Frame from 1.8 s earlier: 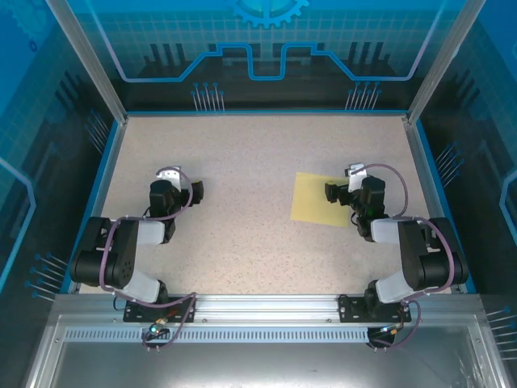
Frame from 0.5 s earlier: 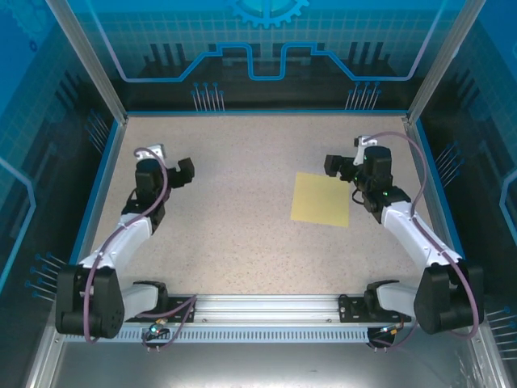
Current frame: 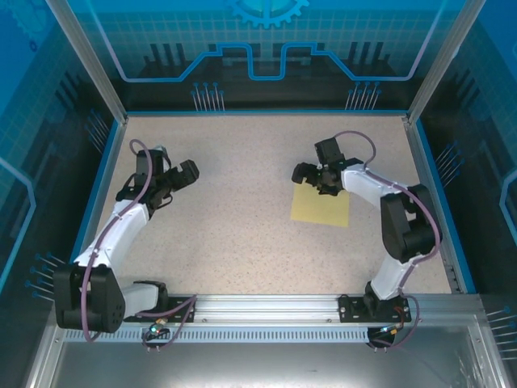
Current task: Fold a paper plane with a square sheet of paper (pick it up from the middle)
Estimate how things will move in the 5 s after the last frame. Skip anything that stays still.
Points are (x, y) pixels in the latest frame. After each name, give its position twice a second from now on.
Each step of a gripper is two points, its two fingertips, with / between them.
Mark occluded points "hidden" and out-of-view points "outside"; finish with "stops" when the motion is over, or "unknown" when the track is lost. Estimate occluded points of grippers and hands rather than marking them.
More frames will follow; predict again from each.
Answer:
yellow paper sheet: (321, 199) (317, 200) (284, 221) (284, 221) (284, 221) (284, 221) (284, 221) (284, 221) (285, 220) (280, 217) (271, 217)
robot's left gripper: (166, 181)/(191, 169) (170, 185)/(194, 173) (172, 186)/(196, 174) (175, 186)/(198, 174) (178, 189)/(201, 176) (179, 189)/(202, 176) (179, 188)/(202, 176) (180, 191)/(203, 178) (180, 190)/(203, 177) (181, 190)/(204, 178) (199, 200)/(219, 186)
robot's right gripper: (298, 178)/(322, 187) (288, 189)/(312, 198) (251, 215)/(278, 216) (271, 221)/(295, 208) (273, 228)/(295, 215) (277, 225)/(295, 215) (279, 223)/(295, 215) (270, 228)/(293, 216) (274, 227)/(293, 217) (279, 222)/(292, 217) (255, 211)/(261, 212)

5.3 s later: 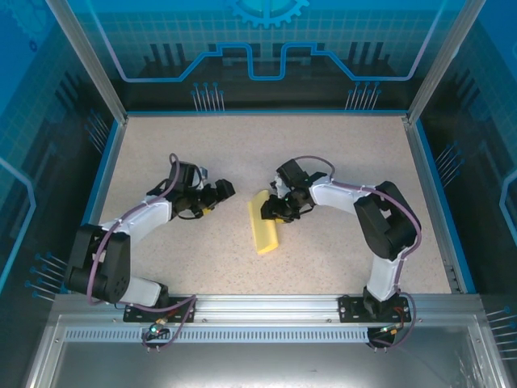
robot's left gripper: (214, 206)/(233, 193) (236, 214)/(249, 203) (252, 212)/(260, 206) (261, 210)/(263, 209) (263, 208)/(264, 207) (257, 204)/(257, 204) (254, 202)/(254, 202) (256, 205)/(256, 205) (257, 208)/(257, 208) (258, 213)/(259, 213) (258, 214)/(258, 214)
robot's right gripper: (263, 219)/(272, 220) (274, 219)/(288, 219) (274, 221)/(289, 220) (274, 222)/(290, 220) (273, 225)/(290, 220) (273, 227)/(290, 221) (273, 227)/(290, 222) (272, 227)/(290, 222) (272, 227)/(291, 223) (272, 227)/(291, 223) (268, 224)/(285, 222)

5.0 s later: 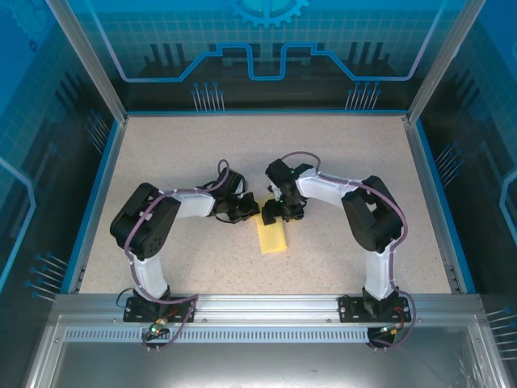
robot's left gripper: (257, 214)/(258, 214) (258, 214)/(258, 214) (258, 214)/(258, 214) (258, 214)/(258, 213) (260, 204)/(260, 204) (257, 207)/(258, 207) (257, 207)/(258, 207) (261, 212)/(261, 212) stops

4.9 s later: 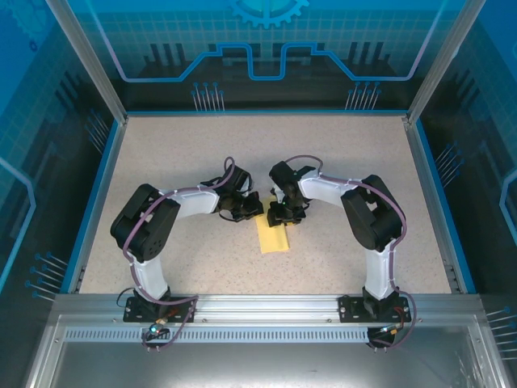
robot's right gripper: (275, 229)/(286, 228) (275, 229)/(286, 228) (275, 229)/(286, 228) (273, 226)/(286, 225) (273, 214)/(277, 214) (269, 220)/(269, 220) (276, 220)/(276, 220) (284, 212)/(284, 212) (275, 211)/(275, 211) (286, 198)/(286, 198) (279, 201)/(279, 201)

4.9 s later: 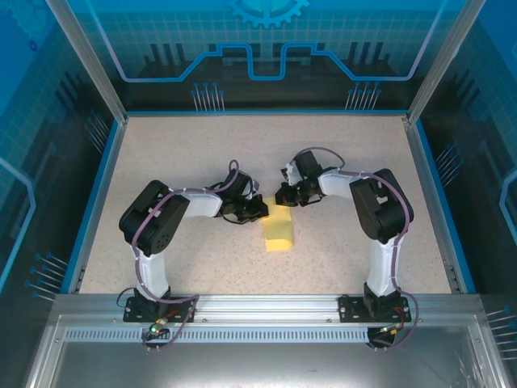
robot's left gripper: (265, 219)/(266, 219) (265, 219)/(266, 219) (265, 219)/(266, 219) (265, 219)/(266, 219) (266, 219)/(266, 219) (266, 215)/(267, 215) (250, 203)/(258, 200) (217, 218)/(233, 209) (225, 218)/(242, 208) (252, 230)/(265, 225) (275, 239)/(280, 237)
robot's right gripper: (276, 203)/(276, 203) (298, 185)/(298, 185) (280, 223)/(280, 223) (284, 230)/(284, 230) (298, 250)/(298, 250) (286, 229)/(286, 229) (276, 245)/(276, 245) (254, 220)/(254, 220) (278, 213)/(279, 213) (297, 218)/(298, 218) (298, 223)/(301, 224)

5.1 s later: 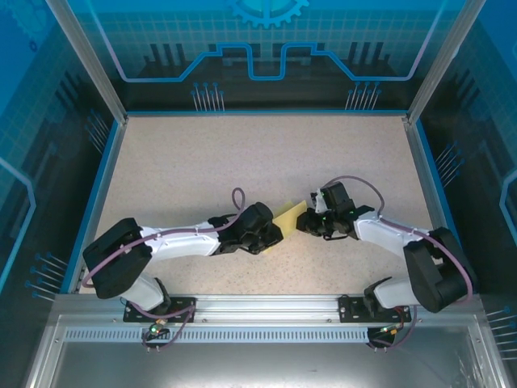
yellow paper sheet: (279, 226) (279, 226) (279, 226) (279, 226) (279, 226) (279, 226) (279, 226) (273, 226) (269, 224) stops
robot's left gripper: (275, 239)/(280, 237) (270, 239)/(273, 237) (280, 240)/(280, 239) (279, 238)/(280, 237) (279, 239)/(279, 239) (278, 240)/(279, 239) (277, 241)/(277, 240) (266, 239)/(267, 239) (259, 237)/(260, 236) stops
robot's right gripper: (297, 226)/(299, 227) (286, 225)/(288, 225) (286, 227)/(286, 227) (284, 228)/(284, 228) (284, 231)/(284, 231) (284, 234)/(284, 234) (298, 223)/(298, 223) (310, 207)/(310, 207) (281, 229)/(281, 229) (288, 226)/(288, 226) (285, 221)/(285, 221)

